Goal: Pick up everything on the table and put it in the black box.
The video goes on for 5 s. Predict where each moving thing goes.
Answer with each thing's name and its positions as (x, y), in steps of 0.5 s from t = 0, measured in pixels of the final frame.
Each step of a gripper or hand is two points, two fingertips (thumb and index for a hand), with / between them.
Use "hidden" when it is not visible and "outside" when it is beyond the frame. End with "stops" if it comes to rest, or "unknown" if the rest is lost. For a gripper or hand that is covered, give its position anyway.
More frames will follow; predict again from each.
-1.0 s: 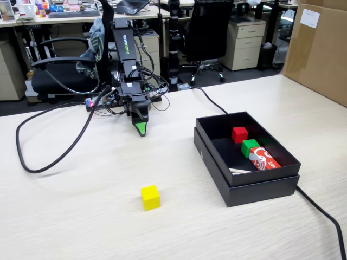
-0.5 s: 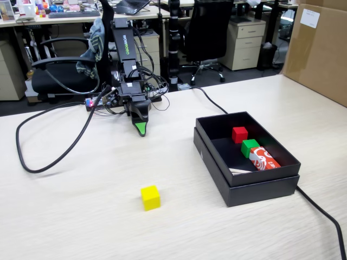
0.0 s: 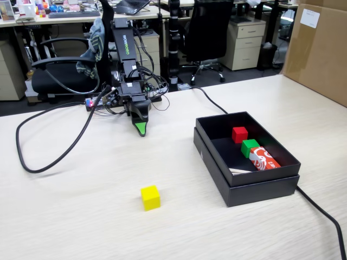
yellow cube: (151, 198) (151, 198) (151, 198) (151, 198) (151, 198) (151, 198) (151, 198) (150, 196) (156, 178) (191, 123) (222, 127)
gripper: (143, 135)/(143, 136) (143, 135)/(143, 136) (143, 135)/(143, 136) (143, 146)/(145, 148) (144, 160)/(148, 164) (145, 174)/(150, 180) (148, 188)/(152, 201) (148, 188)/(151, 201) (154, 177)/(157, 187) (187, 128)/(197, 132) (217, 128)/(230, 136)

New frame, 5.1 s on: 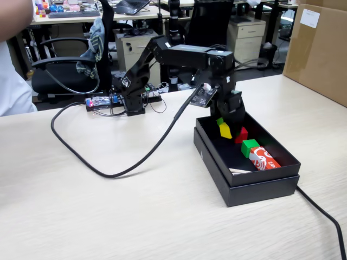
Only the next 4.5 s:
yellow cube: (228, 130) (225, 142) stops
gripper: (223, 131)/(236, 139) (221, 141)/(233, 151) (215, 112)/(239, 110) (156, 109)/(166, 106) (142, 123)/(146, 119) (142, 132)/(144, 129) (143, 134)/(144, 134) stops
hand on the left: outside outside outside outside outside outside (232, 22)/(228, 27) (186, 36)/(183, 41) (146, 43)/(147, 50) outside
hand on the right: outside outside outside outside outside outside outside outside (102, 44)/(107, 48) (43, 77)/(51, 82)

